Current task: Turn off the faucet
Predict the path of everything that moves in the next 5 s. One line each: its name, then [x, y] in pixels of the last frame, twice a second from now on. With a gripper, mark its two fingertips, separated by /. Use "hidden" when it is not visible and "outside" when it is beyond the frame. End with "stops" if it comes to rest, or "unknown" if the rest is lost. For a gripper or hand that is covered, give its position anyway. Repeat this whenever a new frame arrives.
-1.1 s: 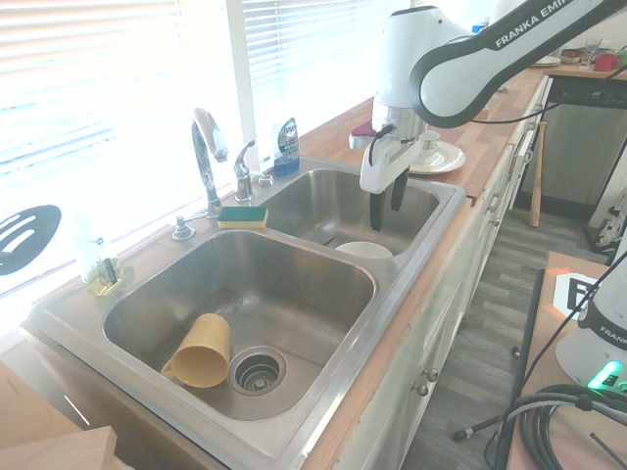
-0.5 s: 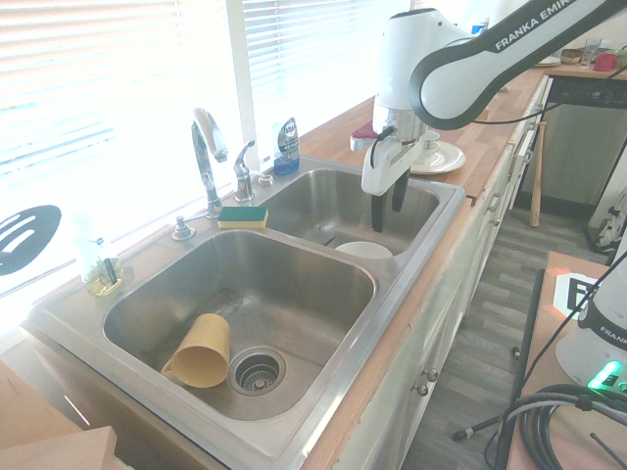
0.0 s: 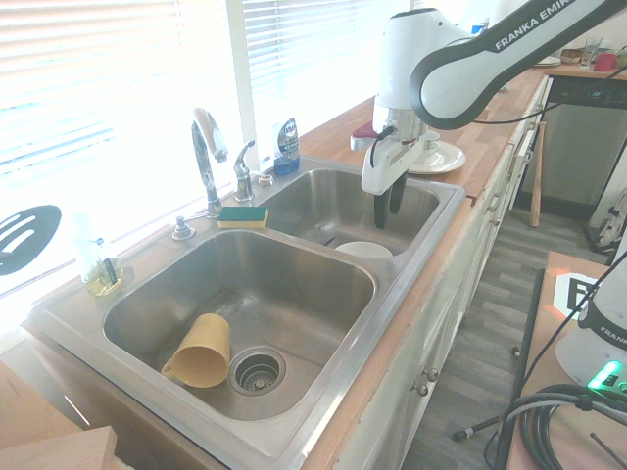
robot gripper: [379, 228]/[394, 213] [384, 222]/[391, 217] [361, 207]/[366, 203] [331, 188]/[336, 186] [297, 170]/[301, 168] [266, 149]/[270, 148] [249, 138]/[253, 137] [242, 147]/[246, 145] [247, 155]/[251, 154] [262, 166]/[266, 164] [297, 183]/[300, 181]

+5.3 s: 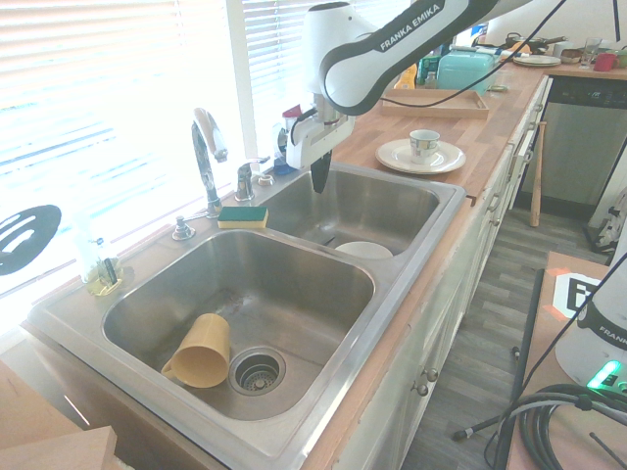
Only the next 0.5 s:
robot gripper: [317, 193]/[321, 191] [337, 204]/[341, 202]

